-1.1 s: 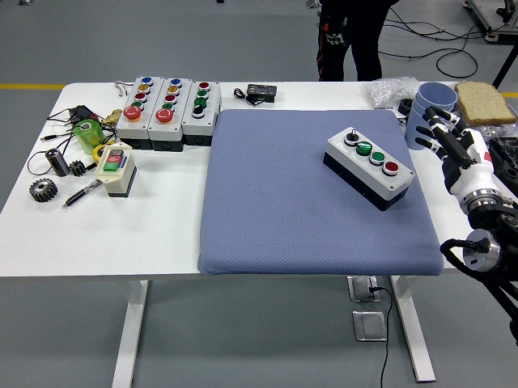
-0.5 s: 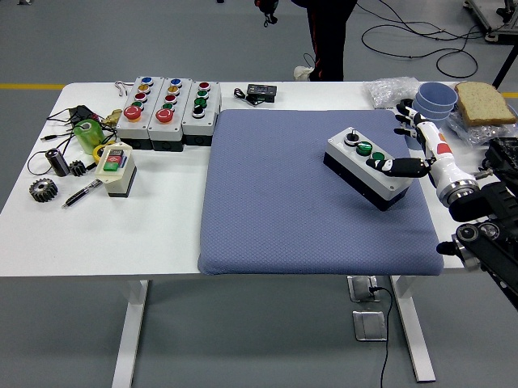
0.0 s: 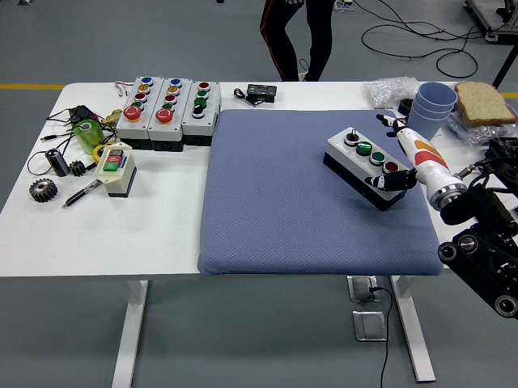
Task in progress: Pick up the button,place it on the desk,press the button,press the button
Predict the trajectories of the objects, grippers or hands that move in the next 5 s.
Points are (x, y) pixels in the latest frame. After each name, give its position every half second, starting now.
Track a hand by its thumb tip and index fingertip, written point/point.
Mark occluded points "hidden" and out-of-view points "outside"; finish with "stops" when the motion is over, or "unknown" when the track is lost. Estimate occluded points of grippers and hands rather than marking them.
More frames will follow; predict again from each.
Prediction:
grey push-button control box: (369, 168) (369, 168) (370, 167) (369, 163) (352, 158) (303, 192) (291, 209) (295, 214) (294, 212) (299, 216) (299, 216)
right five-fingered robot hand: (366, 180)/(377, 116) (367, 185)/(377, 127) (373, 191)/(381, 140) (378, 191)/(386, 143) (364, 184)/(368, 134) (324, 215)/(311, 163) (310, 228)/(295, 179) (314, 233)/(299, 184) (314, 231)/(293, 176) (314, 234)/(290, 174) (300, 221)/(285, 156)

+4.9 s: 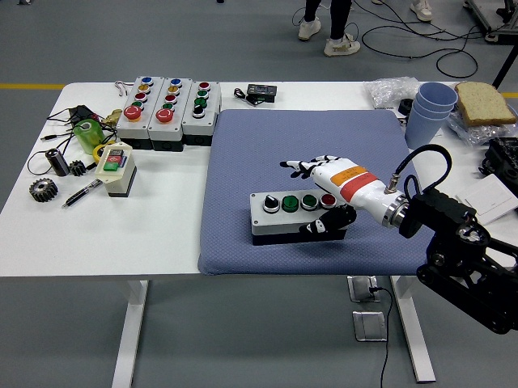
right five-fingered robot hand: (299, 230)/(280, 164) (306, 209)/(304, 152) (319, 217)/(325, 185) (320, 229)/(325, 199) (320, 226)/(325, 198) (304, 224)/(311, 196) (304, 233)/(309, 203) (302, 200)/(307, 171) (321, 145)/(318, 116) (368, 94)/(351, 74) (377, 66)/(354, 45)

